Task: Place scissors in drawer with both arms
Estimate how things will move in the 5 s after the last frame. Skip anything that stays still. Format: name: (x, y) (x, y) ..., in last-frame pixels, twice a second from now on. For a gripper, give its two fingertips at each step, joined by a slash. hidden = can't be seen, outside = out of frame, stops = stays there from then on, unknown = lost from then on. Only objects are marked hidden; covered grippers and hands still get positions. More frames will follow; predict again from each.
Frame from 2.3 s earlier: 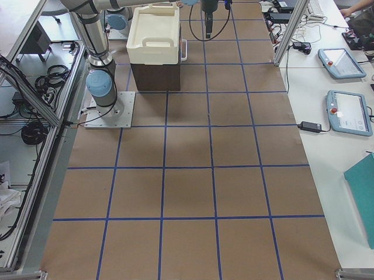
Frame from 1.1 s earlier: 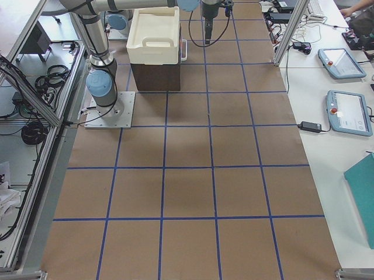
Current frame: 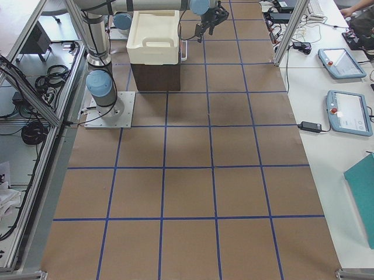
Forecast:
robot's left gripper: outside outside outside (181, 1)/(171, 0) (182, 7)/(172, 7) (183, 9)/(172, 9) (183, 10)/(172, 10) stops
robot's right gripper: (210, 36)/(200, 42) (206, 41)/(194, 45) (202, 45)/(189, 46) (200, 47)/(188, 48) (198, 48)/(185, 47) (196, 49)/(184, 47) (196, 50)/(184, 49) (195, 52)/(182, 50) stops

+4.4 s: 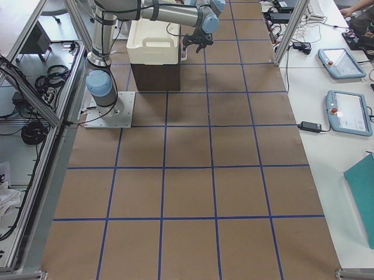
wooden drawer with white handle: (168, 53) (168, 53) (168, 53) (173, 53) (176, 53) (180, 53) (183, 53) (187, 54) (189, 54) (192, 54) (194, 54)
robot's left gripper: (181, 11)/(177, 11) (182, 11)/(176, 11) (184, 11)/(174, 11) (182, 12)/(175, 11) (182, 9)/(178, 9) outside outside outside outside outside outside
robot's right gripper: (196, 53)/(184, 51) (195, 54)/(183, 52) (196, 55)/(184, 52) (201, 53)/(189, 53) (205, 52)/(192, 53) (208, 53)/(196, 54) (212, 52)/(200, 54) (215, 52)/(203, 55) (218, 51)/(206, 54) (220, 51)/(209, 54) (223, 51)/(212, 54)

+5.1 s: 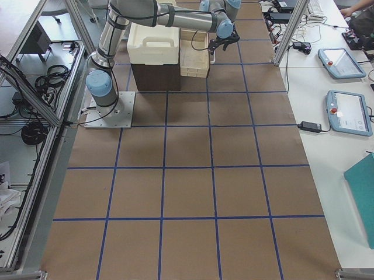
orange-handled scissors: hidden hidden hidden hidden hidden (200, 23) (197, 34) (193, 44) (192, 48) (190, 52) (190, 53)
robot's left gripper: outside outside outside outside (198, 3)/(193, 3) (200, 22)/(194, 22) (200, 36)/(195, 36) (195, 46)/(189, 45) (193, 48)/(188, 47) (194, 48)/(186, 47) (199, 41)/(185, 40)
robot's right gripper: (223, 51)/(212, 55) (224, 52)/(213, 56) (224, 50)/(213, 54) (223, 45)/(211, 49) (222, 35)/(211, 41) (225, 33)/(221, 43) (222, 34)/(223, 44) (218, 33)/(219, 44) (216, 33)/(218, 44) stops

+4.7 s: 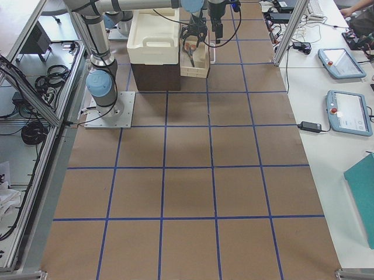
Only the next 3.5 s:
robot's left gripper: (196, 47)/(185, 45) (203, 33)/(188, 32) outside/(195, 3) outside outside outside outside outside

